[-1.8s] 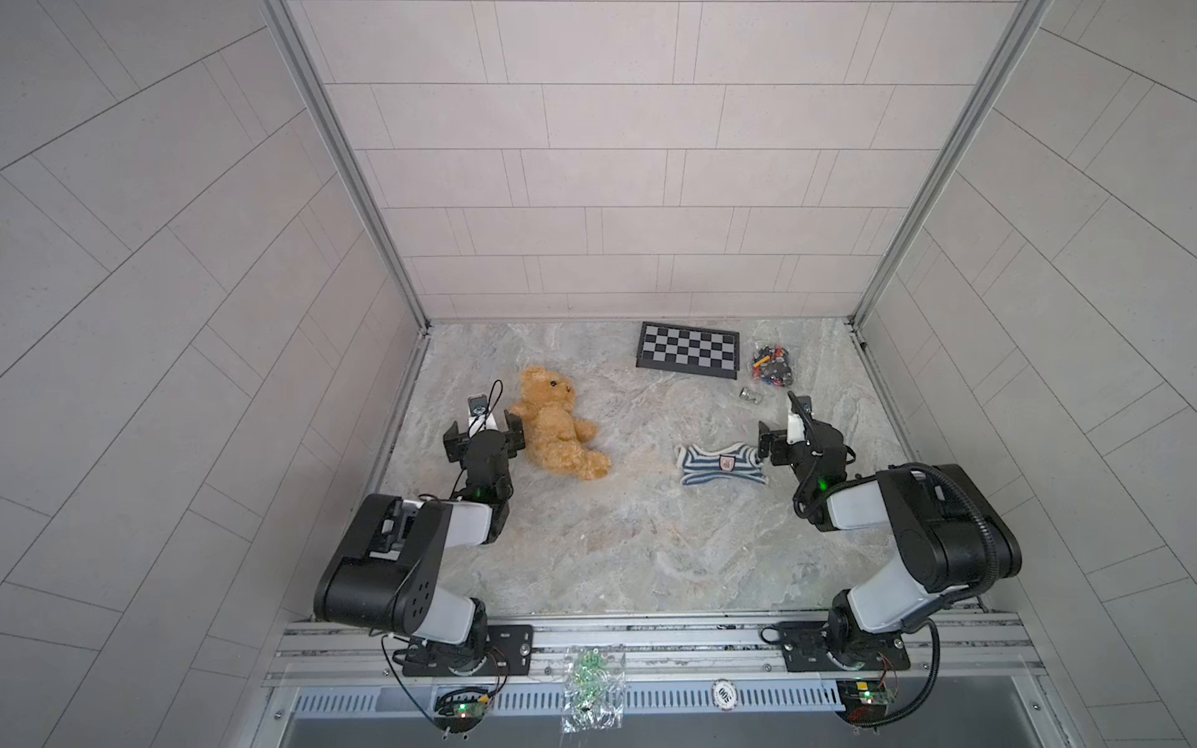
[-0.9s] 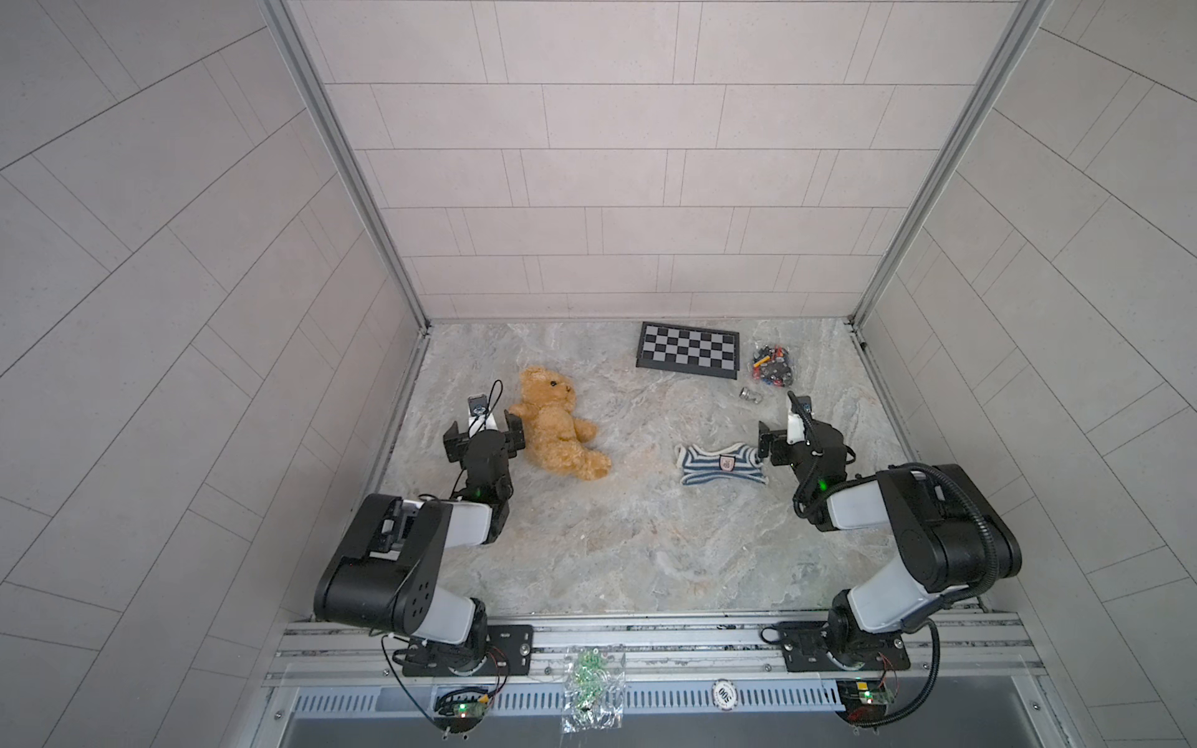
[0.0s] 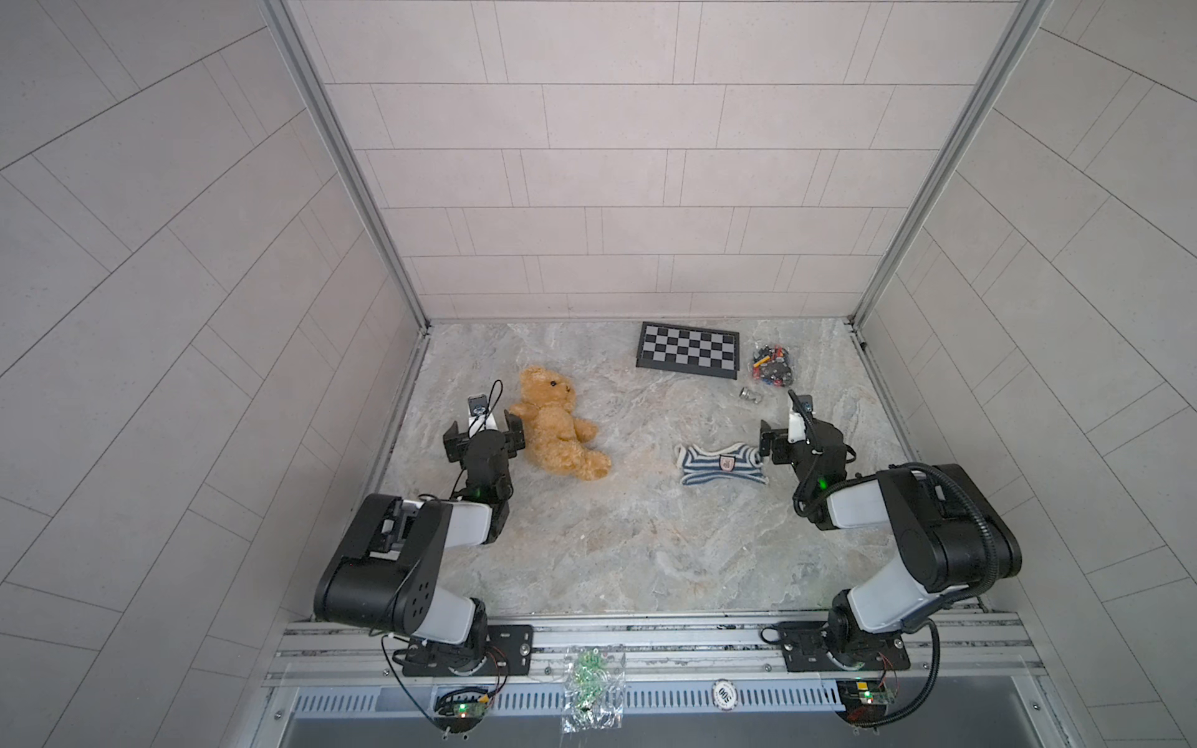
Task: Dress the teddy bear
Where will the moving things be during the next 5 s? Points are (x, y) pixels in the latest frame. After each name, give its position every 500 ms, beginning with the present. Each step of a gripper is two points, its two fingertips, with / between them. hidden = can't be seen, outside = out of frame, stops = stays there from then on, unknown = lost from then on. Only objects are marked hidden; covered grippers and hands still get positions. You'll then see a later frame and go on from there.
brown teddy bear: (556, 424) (556, 424) (556, 424) (556, 424) (556, 424) (556, 424) (556, 424) (552, 423) (551, 423) (574, 442) (609, 469)
left gripper: (455, 423)/(511, 413) (455, 423)/(511, 413) (455, 423)/(511, 413) (453, 417)/(507, 406) (454, 385)/(503, 383) (527, 361)/(559, 368) (567, 398)/(596, 402) (563, 418)/(593, 424) (554, 429)/(581, 436) (563, 450)/(588, 457) (588, 472)/(611, 483)
right gripper: (763, 423)/(793, 415) (763, 421)/(793, 413) (763, 421)/(793, 413) (767, 419)/(797, 411) (763, 404)/(774, 422) (732, 421)/(737, 447) (707, 439)/(717, 466) (693, 441)/(708, 468) (688, 433)/(707, 461) (692, 421)/(712, 451) (694, 417)/(714, 446)

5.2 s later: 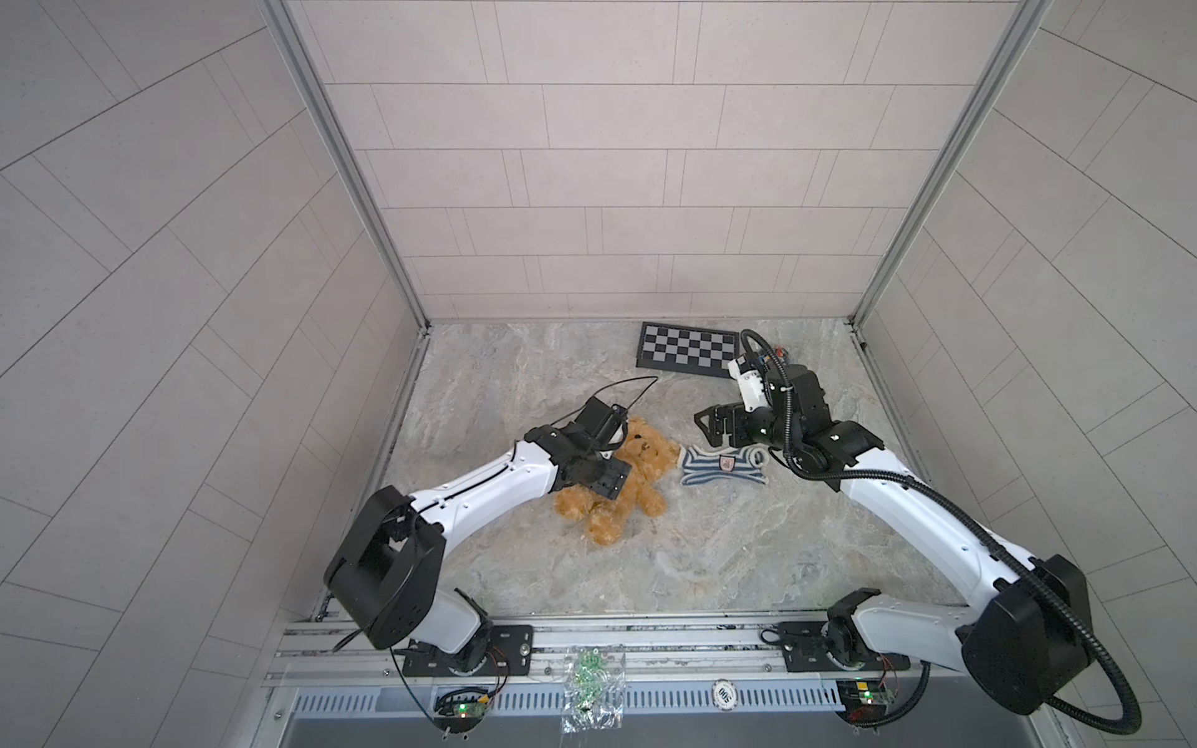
brown teddy bear: (623, 479) (630, 494) (628, 489) (620, 481) (592, 464) (569, 448) (563, 447) (566, 455) (575, 470) stops
blue and white striped shirt: (722, 464) (722, 464) (722, 464) (722, 464) (722, 464) (722, 463) (714, 459) (692, 447) stops
left gripper: (598, 481)/(621, 492) (624, 478)/(650, 489) (620, 485)/(644, 496) (610, 488)/(632, 498) (577, 471)/(599, 479) (554, 452)/(576, 459) (546, 450)/(567, 458) (547, 459)/(568, 467) (553, 472)/(573, 483) stops
right gripper: (694, 417)/(714, 445) (698, 414)/(717, 444) (701, 419)/(719, 447) (700, 426)/(716, 452) (683, 439)/(696, 461) (671, 441)/(682, 462) (664, 437)/(675, 457) (652, 422)/(662, 438) (670, 435)/(681, 452) (674, 441)/(686, 457) (675, 443)/(686, 458)

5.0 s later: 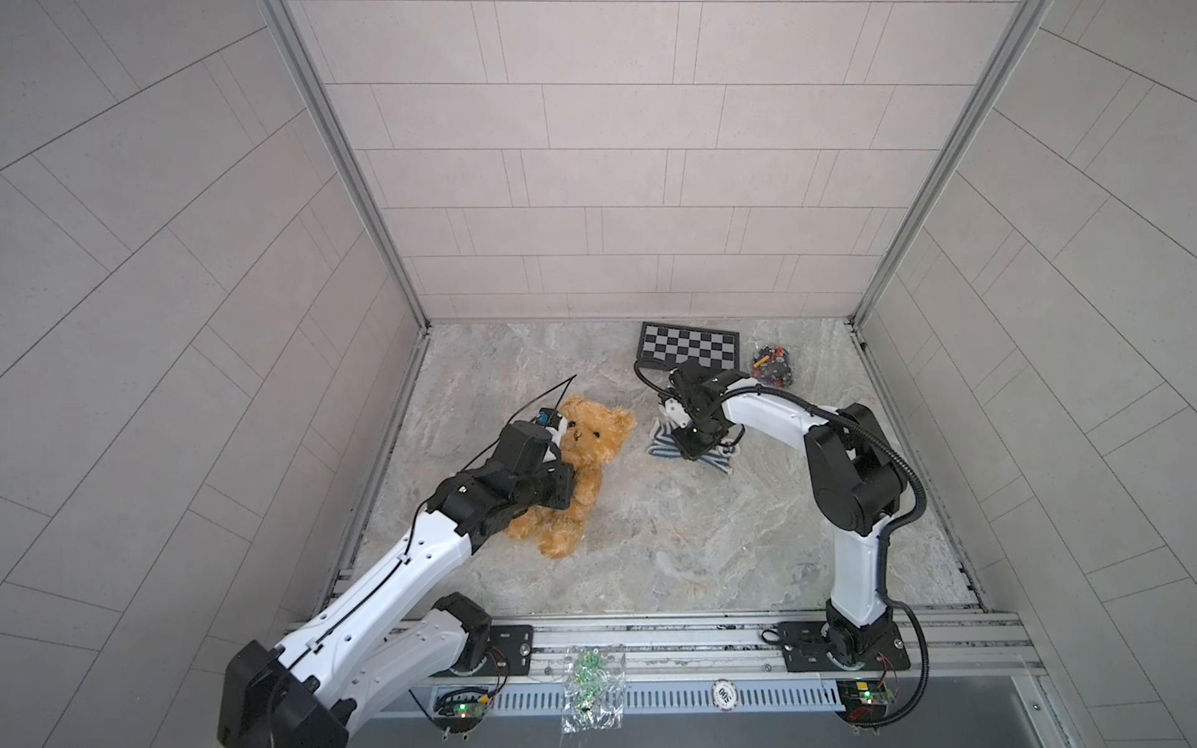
brown teddy bear: (576, 473) (574, 473) (606, 505) (630, 525) (634, 521) (633, 516) (624, 511) (612, 506) (598, 500) (585, 492) (579, 487)
blue and white striped shirt: (692, 445) (694, 445) (692, 447) (685, 454) (679, 464) (680, 466) (676, 463) (660, 455) (636, 441) (613, 426) (602, 420)
left gripper: (554, 475)/(574, 486) (552, 475)/(572, 486) (585, 503)/(602, 520) (615, 524)/(628, 540) (622, 520)/(635, 536) (621, 514)/(634, 530) (613, 509)/(627, 525) (600, 505)/(617, 519) (582, 501)/(604, 513) (564, 489)/(589, 497) (555, 482)/(580, 490)
right gripper: (675, 443)/(686, 458) (679, 443)/(690, 458) (685, 443)/(696, 458) (685, 454)/(698, 469) (681, 466)/(695, 483) (679, 475)/(696, 493) (675, 478)/(696, 497) (662, 475)/(685, 497) (638, 467)/(663, 492) (615, 462)/(647, 490) (604, 457)/(641, 490)

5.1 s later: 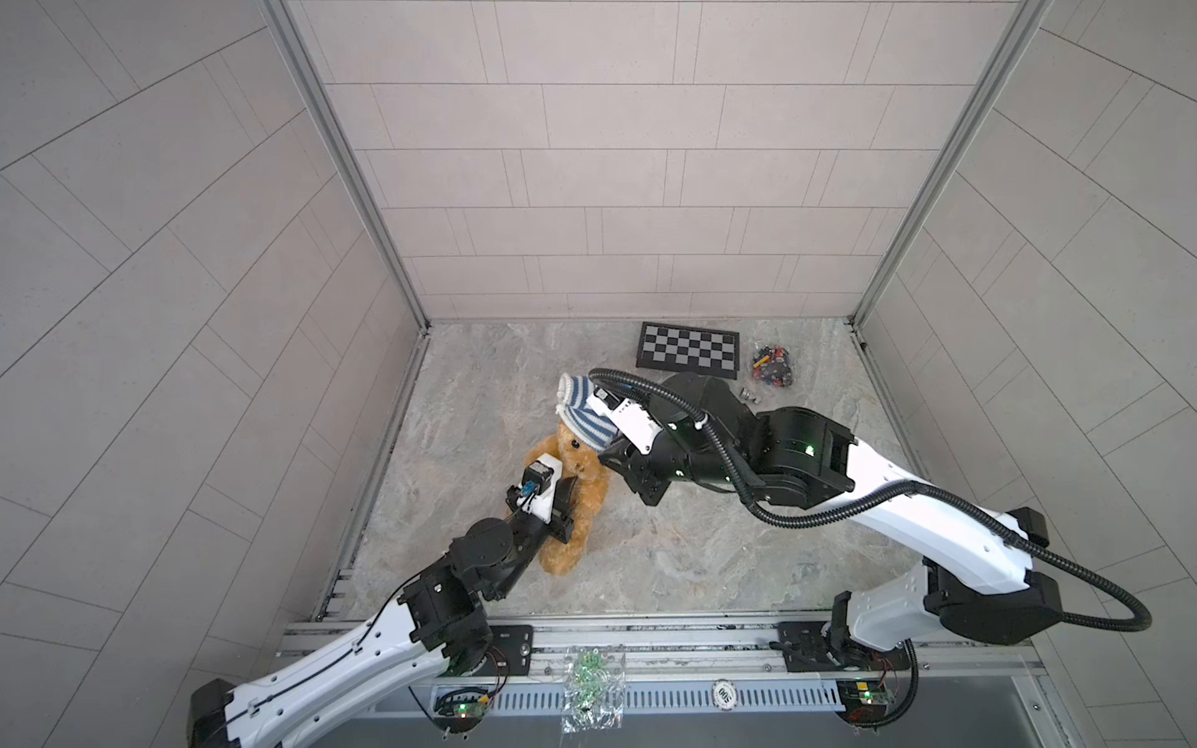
blue and white striped shirt: (600, 419) (619, 417) (630, 423) (632, 424) (634, 425) (636, 429) (637, 435) (641, 438) (643, 441) (643, 455) (646, 464)
right gripper: (602, 456)/(640, 490) (634, 393)/(660, 423) (627, 402)/(651, 428) (621, 411)/(644, 434) (625, 410)/(648, 432) (626, 415)/(648, 434) (624, 428)/(644, 443) (628, 430)/(648, 445) (631, 430)/(650, 446) (627, 447)/(648, 462) (630, 463)/(650, 479)

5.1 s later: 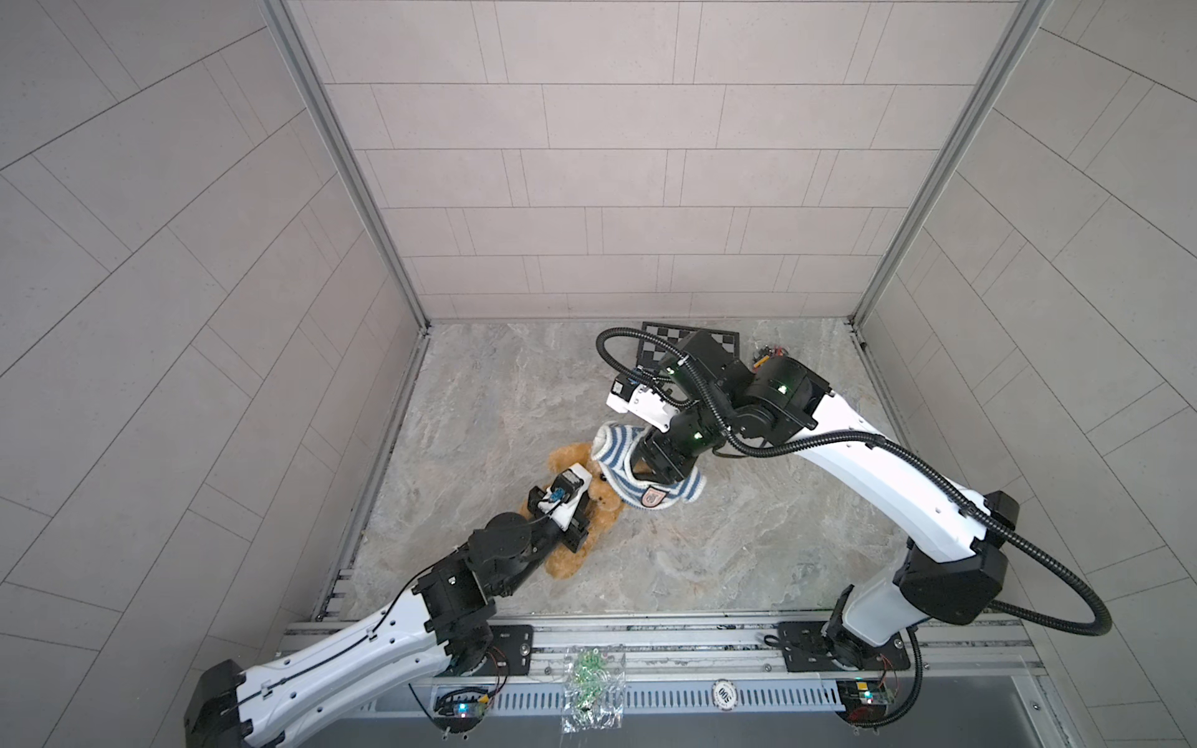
brown teddy bear: (598, 496) (600, 496) (609, 487) (632, 462) (624, 462) (621, 461) (619, 466) (616, 471) (622, 443) (624, 416) (623, 405)
blue and white striped shirt: (647, 466) (647, 465) (656, 460) (675, 448) (663, 445) (658, 445) (652, 451) (645, 456) (647, 435) (646, 414) (643, 405)
left gripper: (574, 492)/(597, 503) (574, 492)/(597, 503) (575, 482)/(602, 494) (589, 449)/(614, 464) (621, 433)/(617, 448) (628, 429)/(625, 444) (618, 428)/(616, 442) (604, 445)/(610, 456) (606, 451)/(611, 459) (622, 445)/(624, 451) (634, 440)/(636, 445)
right gripper: (630, 466)/(651, 482) (632, 464)/(654, 483) (644, 457)/(666, 481) (668, 446)/(693, 474) (665, 449)/(689, 479) (665, 453)/(687, 482) (661, 454)/(688, 486) (664, 452)/(691, 484) (668, 436)/(689, 468) (661, 422)/(675, 457) (655, 414)/(665, 454)

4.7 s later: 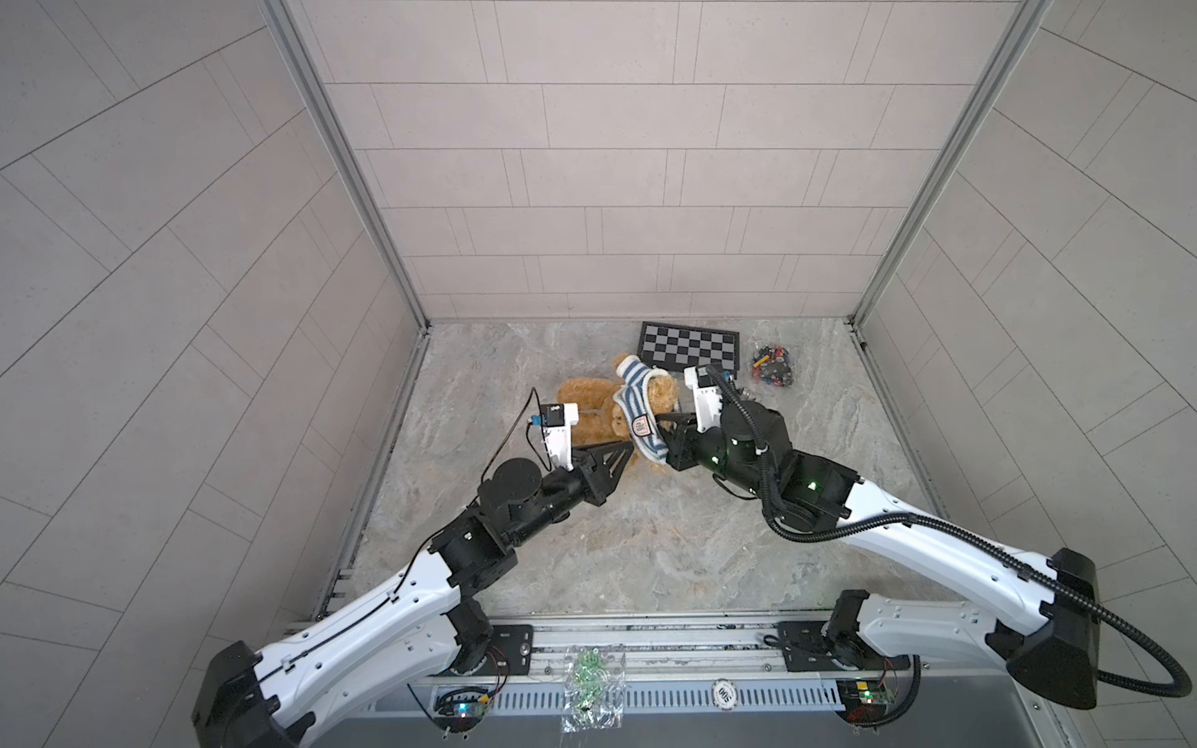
brown teddy bear: (623, 410) (623, 402) (624, 403) (625, 404) (626, 407) (621, 412) (619, 422) (619, 434) (625, 453) (628, 464) (630, 462)
blue and white striped shirt: (643, 410) (643, 402) (645, 403) (645, 405) (647, 416) (643, 429) (644, 437) (647, 443) (651, 456) stops
left gripper: (630, 443)/(632, 449) (636, 438)/(638, 443) (643, 438)/(644, 443) (642, 439)/(644, 445) (646, 465)/(648, 470) (634, 470)/(636, 477) (624, 466)/(626, 474) (617, 462)/(619, 469) (616, 453)/(617, 462) (615, 446)/(615, 457) (612, 441)/(611, 450)
right gripper: (656, 419)/(668, 456) (655, 411)/(664, 453) (655, 414)/(665, 455) (656, 415)/(666, 458) (656, 418)/(666, 461) (648, 429)/(663, 468) (648, 434)/(670, 470) (651, 438)/(681, 471) (659, 455)/(692, 485) (664, 466)/(700, 494) (668, 464)/(705, 494)

